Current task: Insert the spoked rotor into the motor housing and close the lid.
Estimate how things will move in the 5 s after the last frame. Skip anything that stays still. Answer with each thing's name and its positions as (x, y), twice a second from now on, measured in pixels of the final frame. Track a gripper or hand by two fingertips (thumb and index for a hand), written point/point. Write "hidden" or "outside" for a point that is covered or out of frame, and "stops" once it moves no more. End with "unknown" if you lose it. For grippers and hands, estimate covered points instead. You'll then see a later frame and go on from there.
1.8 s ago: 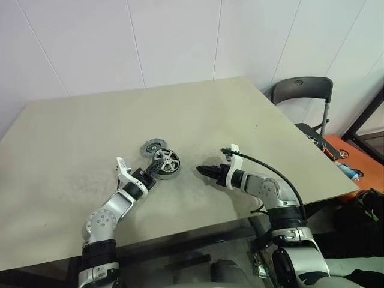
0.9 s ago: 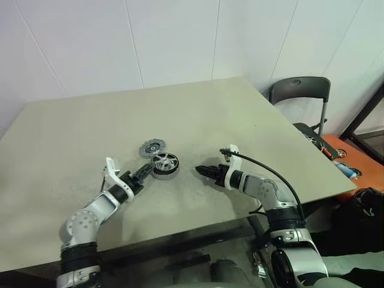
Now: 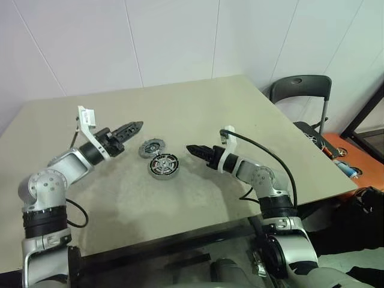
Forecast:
spoked rotor: (164, 164) (163, 165) (163, 165) (163, 166) (159, 166) (159, 166) (157, 166) (156, 167) stops
round motor housing: (164, 167) (163, 167) (163, 167) (162, 168) (159, 169) (159, 169) (157, 169) (156, 169) stops
gray motor lid: (152, 148) (151, 148) (151, 148) (150, 149) (146, 149) (146, 149) (145, 150) (143, 151) stops
left gripper: (143, 122)/(142, 125) (145, 142)/(150, 150) (142, 158)/(147, 168) (125, 142)/(132, 149) (121, 137)/(128, 143) (122, 141)/(130, 146) (123, 140)/(130, 145) (123, 137)/(131, 142) (123, 144)/(130, 150) (122, 157)/(130, 164) (121, 170)/(129, 179)
right gripper: (186, 146)/(187, 148) (188, 152)/(182, 164) (179, 145)/(175, 160) (159, 137)/(152, 151) (153, 151)/(151, 158) (154, 154)/(154, 158) (162, 162)/(161, 166) (168, 161)/(167, 166) (172, 166)/(173, 170) (169, 163)/(171, 168) (167, 161)/(170, 167)

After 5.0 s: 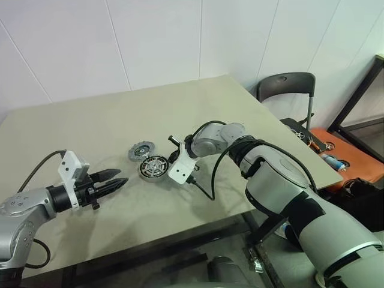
spoked rotor: (154, 167) (155, 167) (153, 167) (154, 167) (154, 167) (153, 167) (153, 167) (153, 166) (165, 172) (173, 178) (168, 176)
round motor housing: (154, 169) (155, 169) (153, 170) (154, 170) (154, 170) (153, 170) (153, 169) (153, 168) (164, 176) (173, 180) (168, 179)
gray motor lid: (142, 151) (142, 151) (140, 152) (141, 152) (141, 152) (140, 152) (142, 149) (147, 141) (160, 153) (171, 155) (173, 154)
left gripper: (121, 170)/(129, 179) (122, 167)/(130, 175) (122, 169)/(130, 176) (123, 168)/(131, 176) (124, 168)/(133, 176) (117, 158)/(125, 166) (116, 158)/(124, 165) (118, 157)/(127, 164) (125, 154)/(133, 160) (133, 153)/(141, 159) (132, 158)/(140, 165)
right gripper: (167, 161)/(170, 167) (157, 161)/(161, 167) (160, 166)/(164, 170) (157, 166)/(161, 170) (162, 164)/(166, 169) (160, 165)/(164, 169) (163, 167)/(166, 169) (163, 170)/(167, 171) (174, 176)/(177, 178) (180, 182)/(183, 185) (175, 181)/(178, 184)

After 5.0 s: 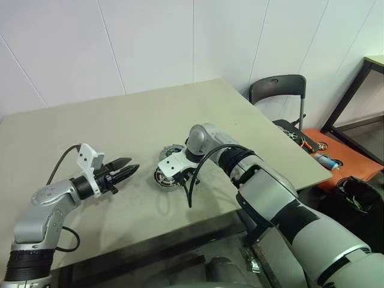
gray motor lid: (173, 154) (176, 155) (179, 155) (177, 155) (178, 155) (179, 156) (184, 157) (192, 159) (192, 158) (191, 158) (190, 161)
right gripper: (175, 181)/(178, 184) (178, 181)/(181, 184) (182, 175)/(187, 179) (192, 174)/(198, 178) (189, 173)/(196, 176) (181, 172)/(187, 175) (180, 174)/(186, 177) (180, 174)/(185, 177) (183, 173)/(188, 176) (181, 173)/(186, 176) (178, 176)/(182, 178)

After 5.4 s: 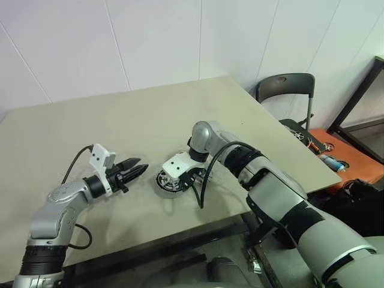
spoked rotor: (171, 180) (164, 184) (166, 184) (167, 183) (168, 183) (170, 183) (169, 183) (168, 183) (169, 184) stops
round motor housing: (171, 182) (164, 187) (166, 186) (167, 186) (168, 185) (170, 185) (169, 185) (168, 185) (169, 186) stops
gray motor lid: (198, 170) (196, 179) (198, 178) (198, 178) (199, 177) (200, 177) (199, 177) (198, 177) (199, 177) stops
left gripper: (141, 159)/(149, 164) (141, 161)/(149, 167) (139, 157)/(147, 163) (141, 153)/(149, 159) (145, 149)/(152, 155) (149, 145)/(155, 152) (149, 149)/(155, 156) (149, 152)/(155, 160) stops
right gripper: (178, 186)/(182, 188) (173, 191)/(176, 194) (178, 187)/(182, 191) (191, 177)/(194, 181) (207, 174)/(209, 178) (221, 172)/(223, 175) (219, 173)/(220, 176) (216, 174)/(217, 177) (220, 173)/(221, 176) (223, 178)/(224, 180) (220, 181)/(221, 183)

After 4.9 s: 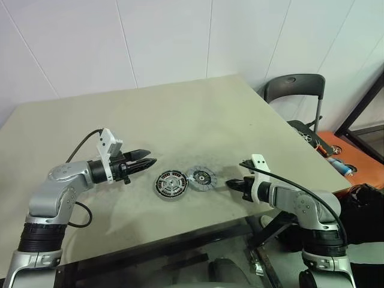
spoked rotor: (172, 184) (173, 184) (172, 184) (169, 184) (165, 183) stops
round motor housing: (172, 186) (173, 186) (172, 186) (169, 186) (165, 186) stops
gray motor lid: (202, 179) (203, 179) (202, 179) (199, 178) (195, 173) (192, 172) stops
right gripper: (226, 182)/(226, 184) (221, 178)/(222, 180) (226, 179)/(227, 181) (218, 180)/(219, 183) (211, 174)/(212, 177) (203, 164)/(204, 168) (206, 165)/(208, 169) (208, 174)/(209, 178) (209, 170)/(211, 174) (205, 174)/(207, 177) (198, 174)/(200, 178)

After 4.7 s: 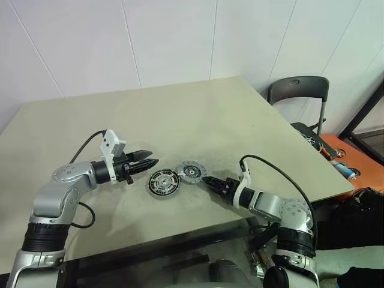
spoked rotor: (164, 182) (162, 182) (160, 183) (161, 182) (163, 182) (166, 182) (169, 183) (176, 183) (176, 186) stops
round motor housing: (164, 184) (162, 184) (160, 185) (161, 185) (163, 186) (166, 186) (169, 186) (176, 185) (176, 188) stops
gray motor lid: (192, 172) (189, 172) (186, 167) (181, 164) (169, 161) (170, 168) (171, 174) (178, 176) (177, 181) (178, 185) (168, 189)
left gripper: (153, 152)/(159, 160) (154, 153)/(160, 161) (154, 152)/(160, 159) (151, 143)/(157, 150) (144, 132)/(150, 138) (143, 133)/(150, 139) stops
right gripper: (202, 178)/(203, 181) (196, 172)/(198, 176) (194, 169)/(195, 172) (189, 165)/(190, 167) (177, 160)/(177, 163) (178, 166)/(179, 169) (180, 172)/(181, 175) (189, 174)/(191, 177) (187, 175)/(190, 183) (186, 176)/(190, 187) (209, 152)/(210, 162)
human hand: outside outside outside outside outside outside outside (340, 156)/(334, 155) (321, 152)/(314, 151) (305, 151)/(298, 148) (293, 125)/(287, 126)

